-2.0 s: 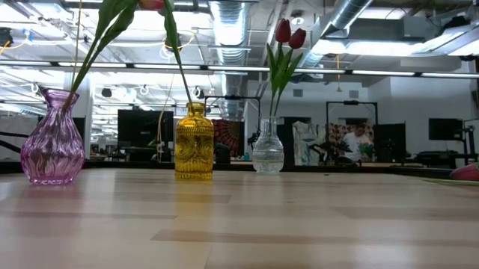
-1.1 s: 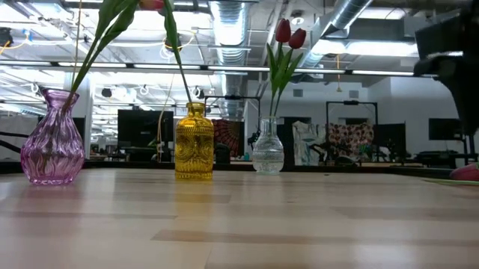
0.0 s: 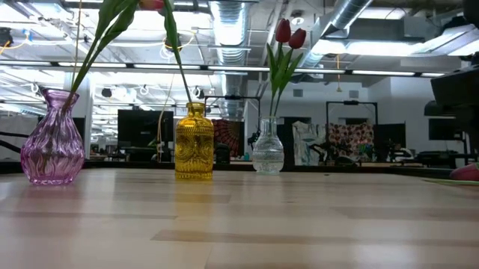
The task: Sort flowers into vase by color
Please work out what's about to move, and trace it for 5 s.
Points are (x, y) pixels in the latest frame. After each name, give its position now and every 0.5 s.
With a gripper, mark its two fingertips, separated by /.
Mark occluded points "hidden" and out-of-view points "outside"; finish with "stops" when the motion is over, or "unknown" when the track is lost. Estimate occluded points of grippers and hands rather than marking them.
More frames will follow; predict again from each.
white tulip: hidden (443, 182) (408, 135) (385, 64) hidden (210, 26) (192, 33) (196, 41) (201, 48) (200, 52) (200, 55)
robot's right gripper: outside outside outside (385, 65)/(383, 65) outside outside outside outside outside stops

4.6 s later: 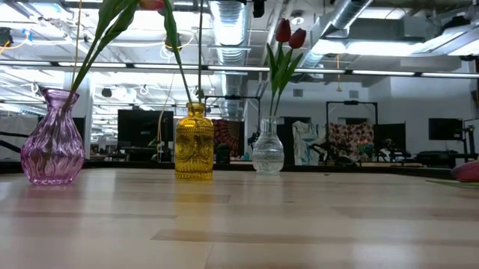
white tulip: (200, 52) (200, 55) (200, 55) (202, 62) (202, 64) (201, 63) (204, 60) stops
robot's right gripper: outside outside outside outside outside outside/(208, 3) (222, 36)/(227, 45) (345, 69)/(339, 79) outside/(468, 105) outside outside

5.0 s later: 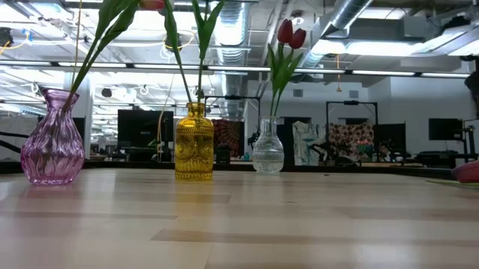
red tulip: (467, 173) (467, 173) (459, 169) (450, 164) (434, 118) (400, 61) hidden (299, 46) (293, 51) (275, 57) (272, 61)
leafy green flower stem: (455, 184) (455, 184) (441, 184) (423, 184) (416, 185) (423, 182) stops
long green flower stem: hidden hidden hidden (473, 183) (451, 182) (437, 184) stops
robot's right gripper: outside outside outside outside outside (382, 35)/(382, 37) outside outside (288, 14)/(289, 15) (273, 21)/(273, 21) (267, 36)/(268, 36)

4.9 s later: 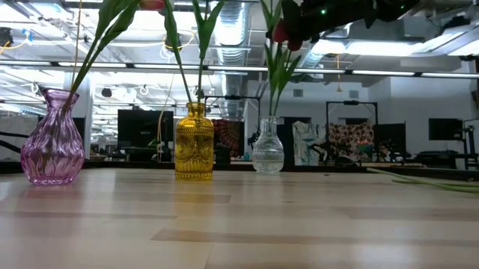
red tulip: (272, 60) (272, 64) (272, 65) (273, 81) (278, 80) stops
robot's right gripper: (267, 36)/(268, 36) (268, 42)/(269, 42) (267, 42)/(269, 42) (265, 40)/(272, 44) (265, 33)/(273, 38) outside/(273, 5) (328, 3)/(328, 17) (428, 82)/(433, 89) outside outside outside

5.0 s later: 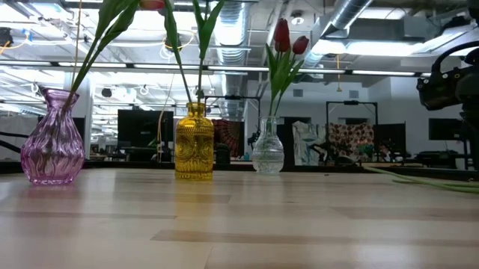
leafy green flower stem: (423, 182) (423, 182) (425, 181) (420, 180) (410, 169) (399, 156) (400, 133) (367, 96) (326, 57) (284, 39) (258, 47)
long green flower stem: (437, 185) (437, 185) (437, 185) (435, 185) (421, 186) (405, 187) stops
robot's right gripper: outside outside outside outside outside (464, 174)/(463, 175) (382, 124)/(382, 124) (358, 90)/(359, 92) (321, 37)/(322, 39) (299, 10)/(300, 12) (275, 10)/(275, 12)

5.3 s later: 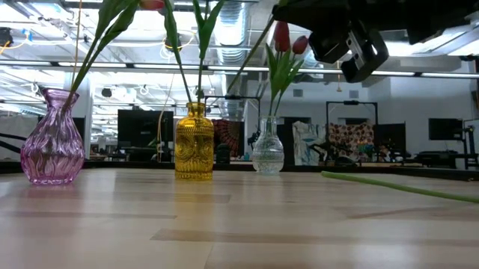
leafy green flower stem: (257, 46) (256, 45) (254, 43) (252, 44) (247, 44) (217, 41) (145, 34) (73, 27) (50, 30) (58, 41) (61, 49)
robot's right gripper: (274, 12)/(274, 14) (274, 9)/(274, 11) (274, 8)/(275, 10) (274, 7)/(275, 11) (274, 3)/(275, 14) (277, 0)/(276, 15) (305, 42)/(306, 57) (306, 44)/(307, 59) (306, 46)/(306, 60) (304, 47)/(304, 61) (303, 48)/(303, 62)

